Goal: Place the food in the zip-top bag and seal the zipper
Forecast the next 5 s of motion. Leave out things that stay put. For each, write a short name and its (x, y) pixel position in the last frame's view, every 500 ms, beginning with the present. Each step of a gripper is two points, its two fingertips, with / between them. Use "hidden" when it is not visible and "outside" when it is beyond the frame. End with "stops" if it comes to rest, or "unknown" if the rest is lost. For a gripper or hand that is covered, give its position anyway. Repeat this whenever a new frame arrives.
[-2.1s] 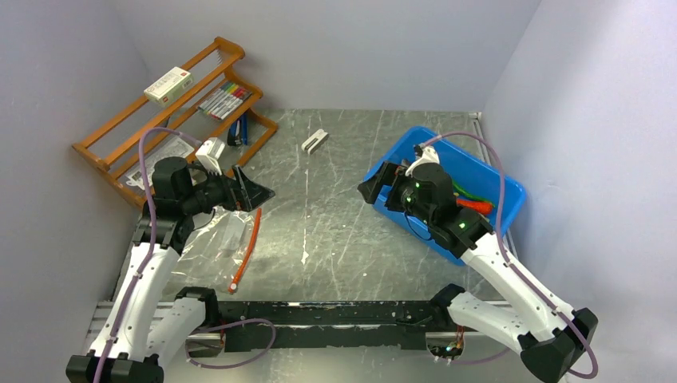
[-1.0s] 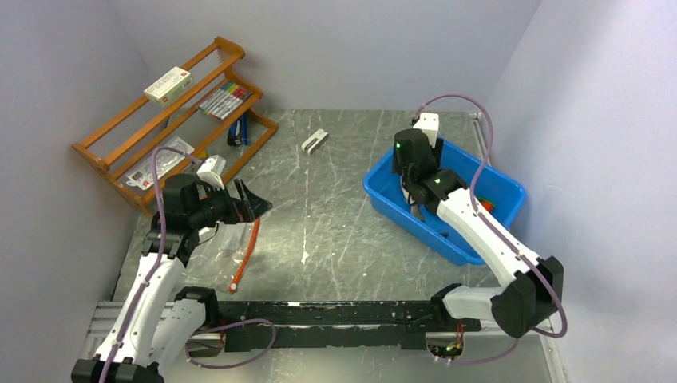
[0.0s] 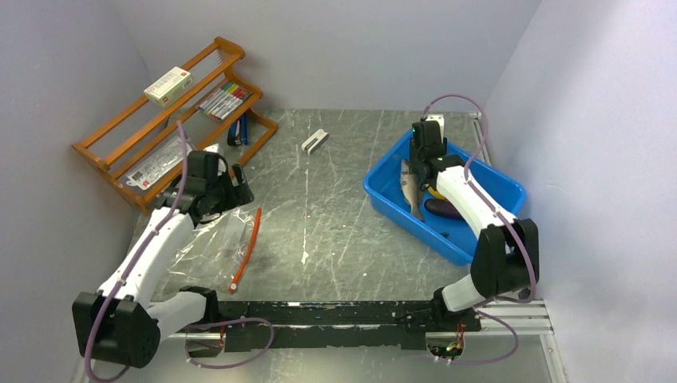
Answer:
clear zip-top bag with orange zipper: (216, 246) (216, 246) (217, 247) (223, 247) (230, 245) (236, 243) (237, 243) (241, 241) (255, 241) (264, 240) (263, 239)
robot's left gripper: (228, 206)/(253, 197) (240, 234)/(266, 232) (250, 230)/(260, 230) (262, 231)/(263, 231) (288, 208)/(290, 208) (264, 233)/(285, 236) (268, 238)/(274, 239) (279, 231)/(281, 231) (293, 212)/(295, 213) (291, 215)/(300, 215) (282, 244)/(305, 250)
robot's right gripper: (419, 165)/(434, 166) (404, 141)/(435, 143) (402, 143)/(435, 145) (390, 155)/(419, 157) (377, 168)/(401, 169) (358, 181)/(381, 181) (360, 179)/(383, 180) (351, 183)/(373, 183) (334, 202)/(343, 202) (317, 221)/(325, 223) (337, 202)/(347, 203)

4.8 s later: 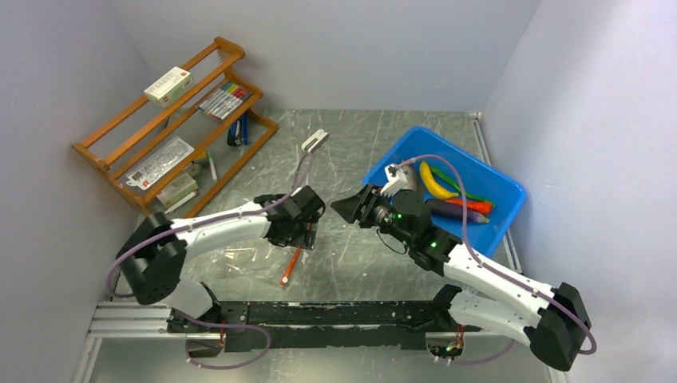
clear zip-top bag with orange zipper: (264, 240) (261, 237) (261, 235) (272, 226) (274, 226) (278, 224) (294, 211) (308, 201) (310, 201) (310, 200) (306, 193)
robot's left gripper: (284, 241)/(307, 245) (282, 241)/(295, 244) (288, 240)/(289, 240) (300, 222)/(301, 222) (301, 224)/(303, 224) (302, 223)/(303, 223) (289, 207)/(292, 207) (294, 195)/(315, 201) (294, 201)/(312, 204) (292, 197)/(306, 199) (287, 184)/(289, 184)
robot's right gripper: (333, 203)/(342, 205) (341, 204)/(352, 206) (337, 207)/(347, 209) (322, 219)/(330, 221) (307, 220)/(313, 222) (306, 218)/(311, 220) (317, 200)/(317, 200) (318, 179)/(318, 179) (314, 187)/(314, 187) (310, 191)/(311, 191) (316, 186)/(317, 186)

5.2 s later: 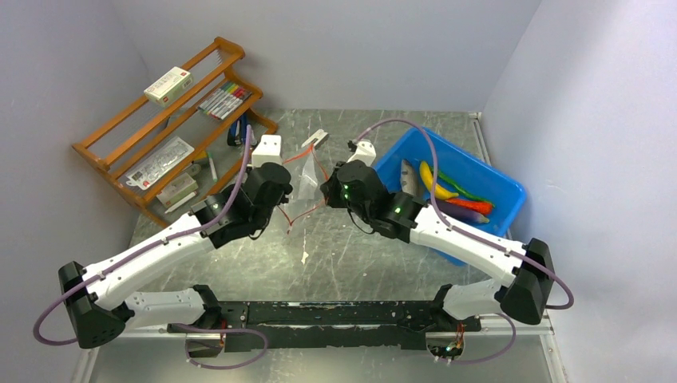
clear zip-top bag with orange zipper: (304, 189) (298, 194) (288, 197) (283, 197) stops
robot's left gripper: (277, 178)/(278, 178) (271, 177)/(273, 177) (274, 187)/(276, 188) (270, 183)/(272, 183) (265, 184)/(267, 185) (264, 190)/(266, 191) (264, 190)/(266, 191) (264, 190)/(266, 191) (264, 191)/(266, 192) (265, 193)/(267, 194) (271, 195)/(273, 196)
robot's right gripper: (322, 186)/(323, 186) (322, 193)/(323, 193) (297, 195)/(310, 193) (318, 174)/(334, 167) (384, 151)/(399, 148) (420, 170)/(432, 168) (426, 183)/(439, 180) (422, 183)/(436, 180) (422, 182)/(431, 180) (419, 168)/(428, 167) (383, 150)/(394, 148)

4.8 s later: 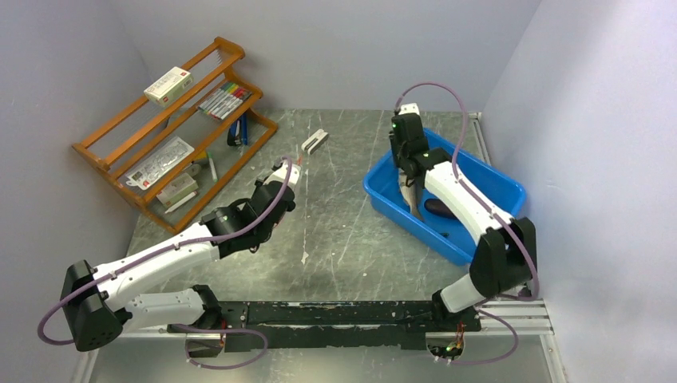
yellow banana: hidden (373, 140) (336, 162) (313, 166) (314, 164) (308, 170) (304, 180) (302, 192) (290, 202) (279, 219) (277, 228)
robot's left gripper: (268, 195)/(269, 195) (272, 192)/(274, 193) (272, 192)/(274, 193) (273, 192)/(274, 193) (273, 192)/(274, 193) (272, 191)/(273, 192) (273, 183)/(275, 183) (280, 183)/(282, 184) (282, 187)/(284, 187) (282, 186)/(283, 187) (273, 186)/(274, 186)
robot's right gripper: (402, 156)/(413, 155) (368, 144)/(378, 142) (331, 163)/(337, 161) (310, 166)/(312, 165) (312, 163)/(313, 162) (304, 168)/(306, 168) (298, 178)/(304, 175) (297, 200)/(303, 191) (292, 210)/(300, 194) (292, 200)/(302, 186) (308, 175)/(322, 164)

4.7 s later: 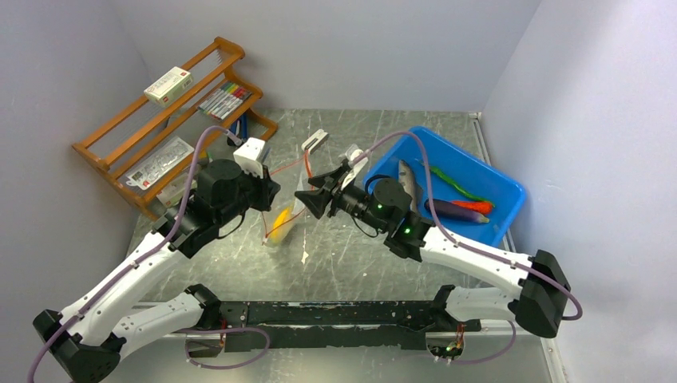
clear zip-top bag with orange zipper: (287, 201) (280, 204) (276, 206) (276, 206) (276, 206) (276, 206) (275, 206) (274, 207) (277, 207) (281, 207) (286, 206)
grey toy fish: (407, 188) (407, 188) (407, 188) (407, 188) (409, 189) (411, 190) (413, 187) (412, 181) (392, 175) (357, 171) (321, 167)
robot's left gripper: (278, 185)/(279, 186) (270, 192)/(272, 192) (267, 192)/(269, 192) (267, 192)/(269, 192) (267, 191)/(268, 192) (266, 191)/(268, 192) (266, 191)/(267, 191) (265, 192)/(267, 192) (265, 192)/(267, 193) (267, 192)/(269, 193) (283, 191)/(285, 192)
robot's right gripper: (296, 191)/(307, 179) (329, 157)/(346, 149) (396, 152)/(408, 150) (409, 160)/(422, 159) (402, 167)/(413, 166) (398, 170)/(411, 169) (402, 165)/(412, 164) (405, 156)/(415, 155) (392, 141)/(403, 139) (345, 147)/(353, 140) (320, 149)/(325, 138)

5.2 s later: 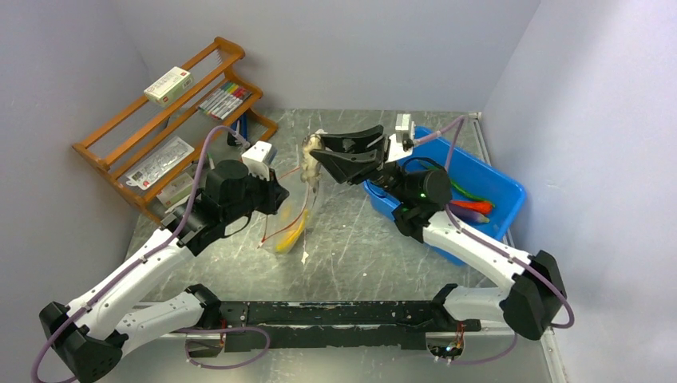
clear zip-top bag with orange zipper: (289, 206) (289, 206) (292, 207) (294, 210) (291, 210) (289, 214) (284, 216) (274, 223) stops
yellow banana: (293, 232) (293, 230) (290, 225) (283, 220) (278, 220) (279, 222) (274, 224) (264, 229) stops
grey toy fish: (312, 165) (306, 172) (305, 184) (308, 200) (303, 211) (298, 221) (290, 223) (279, 230) stops
robot's left gripper: (287, 192)/(288, 192) (289, 192)/(291, 193) (288, 186)/(289, 187) (287, 186)/(288, 187) (287, 187)/(288, 187) (287, 190)/(289, 190) (279, 190)/(280, 190) (269, 197)/(270, 197) stops
robot's right gripper: (312, 148)/(316, 136) (297, 145)/(300, 134) (304, 169)/(310, 159) (302, 185)/(308, 174) (299, 199)/(306, 181) (304, 186)/(308, 178) (319, 154)/(333, 147) (388, 142)/(403, 138) (433, 166)/(443, 162) (441, 178)/(450, 174) (436, 181)/(444, 176)

